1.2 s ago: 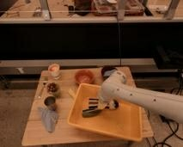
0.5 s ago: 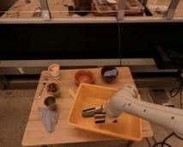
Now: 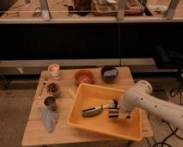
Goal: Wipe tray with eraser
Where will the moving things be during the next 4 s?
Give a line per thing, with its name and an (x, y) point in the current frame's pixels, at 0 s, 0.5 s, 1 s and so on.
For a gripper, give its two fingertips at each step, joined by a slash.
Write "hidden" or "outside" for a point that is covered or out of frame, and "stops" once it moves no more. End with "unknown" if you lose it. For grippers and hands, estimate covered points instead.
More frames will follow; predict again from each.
striped eraser: (119, 113) (116, 101) (106, 109) (96, 116) (99, 121) (109, 115) (111, 102) (103, 101) (97, 105)
black and white dish brush: (102, 107) (99, 104) (99, 104) (99, 104) (99, 105) stops
robot's right gripper: (119, 110)/(118, 106) (115, 99)/(114, 95) (100, 97)/(99, 94) (92, 109)/(91, 105) (99, 119)/(98, 115) (110, 115)/(110, 110) (111, 98)/(111, 95) (104, 96)/(104, 92) (95, 108)/(94, 104)

